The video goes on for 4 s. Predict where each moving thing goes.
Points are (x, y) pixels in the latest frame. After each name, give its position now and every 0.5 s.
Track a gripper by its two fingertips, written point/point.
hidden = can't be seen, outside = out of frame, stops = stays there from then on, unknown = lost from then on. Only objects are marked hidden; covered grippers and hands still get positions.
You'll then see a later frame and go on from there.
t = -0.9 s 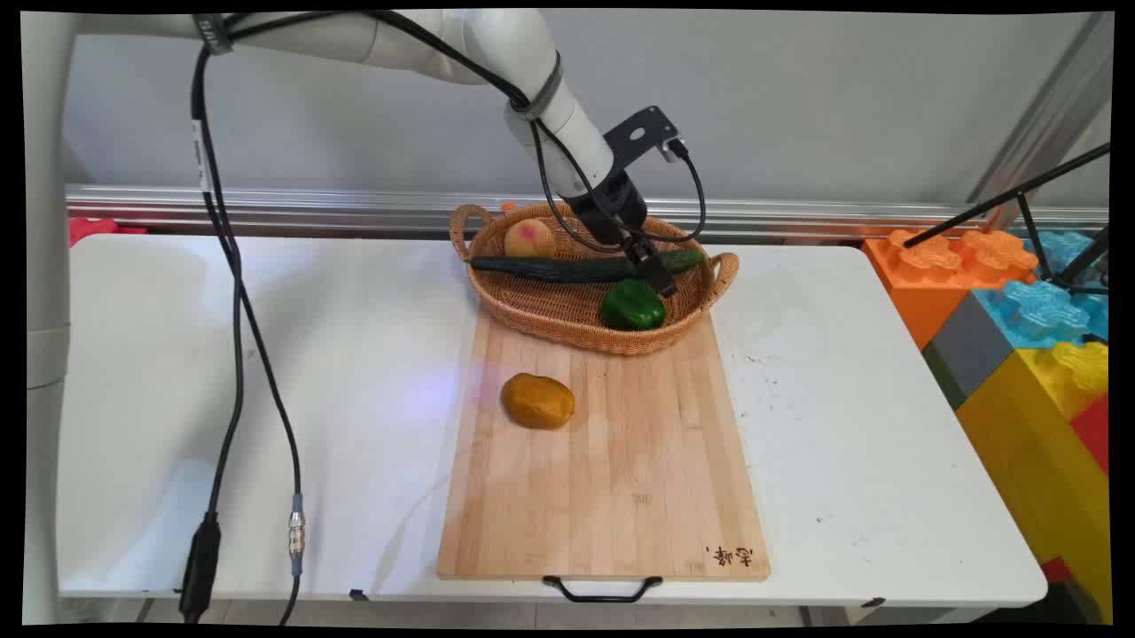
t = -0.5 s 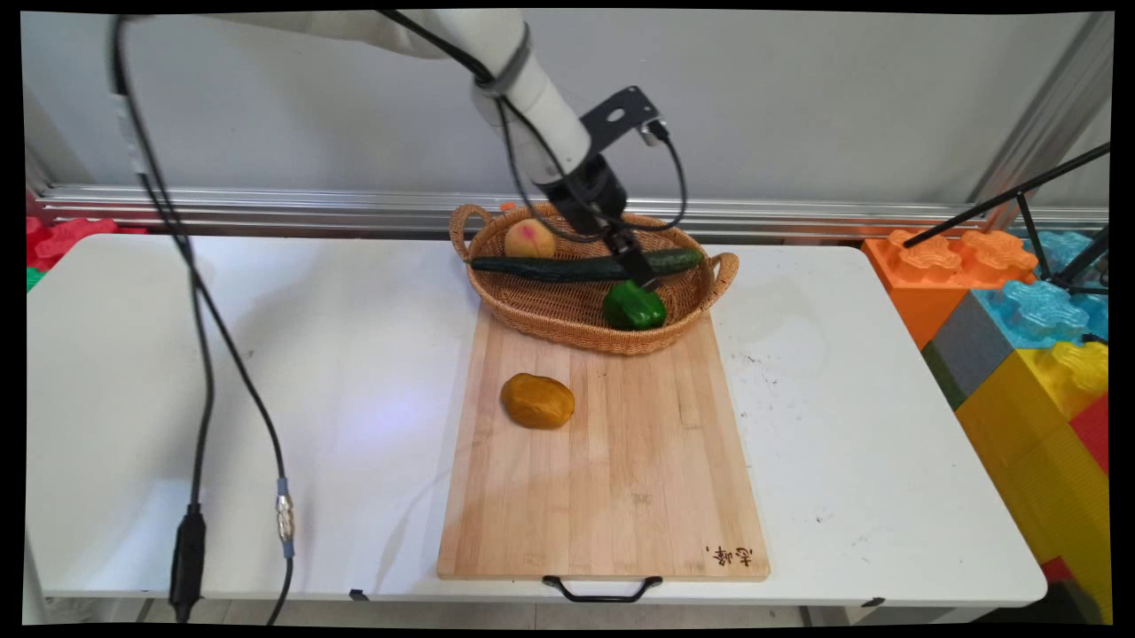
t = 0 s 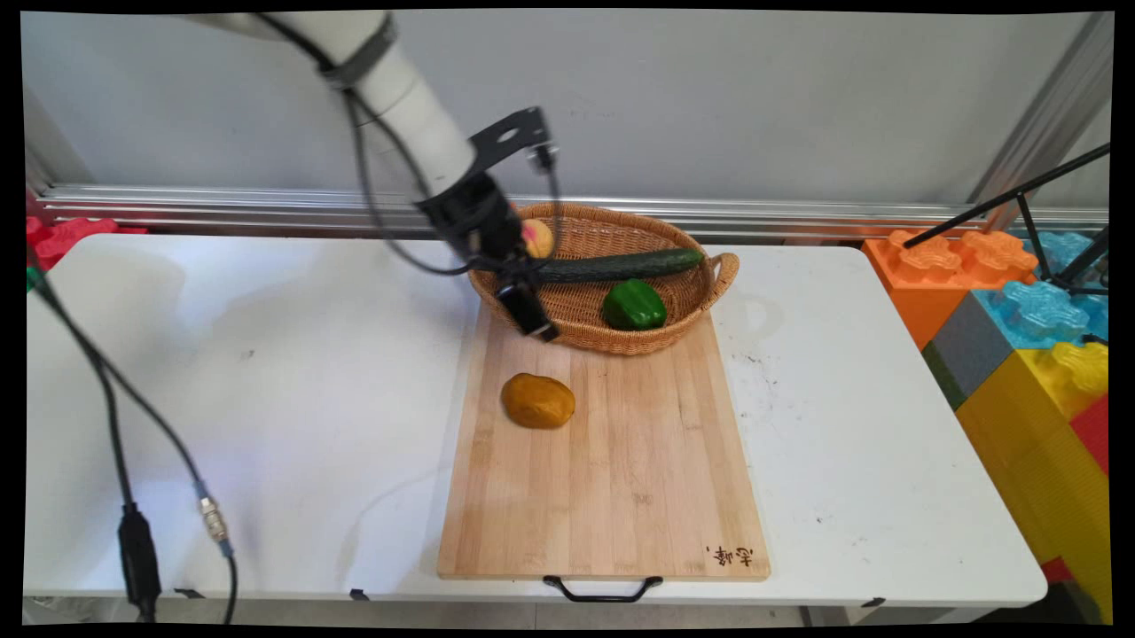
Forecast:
yellow-brown potato: (537, 401) (537, 401) (537, 401) (538, 401) (539, 402) (541, 403) (550, 372) (548, 273) (534, 257)
robot gripper: (550, 339)/(544, 298) (532, 368)/(532, 317) (521, 394)/(526, 336) (521, 411)/(529, 356) (527, 418)/(531, 371) (531, 423)/(533, 380) (541, 393)/(540, 351) (546, 290)/(539, 255) (538, 272)/(532, 242)

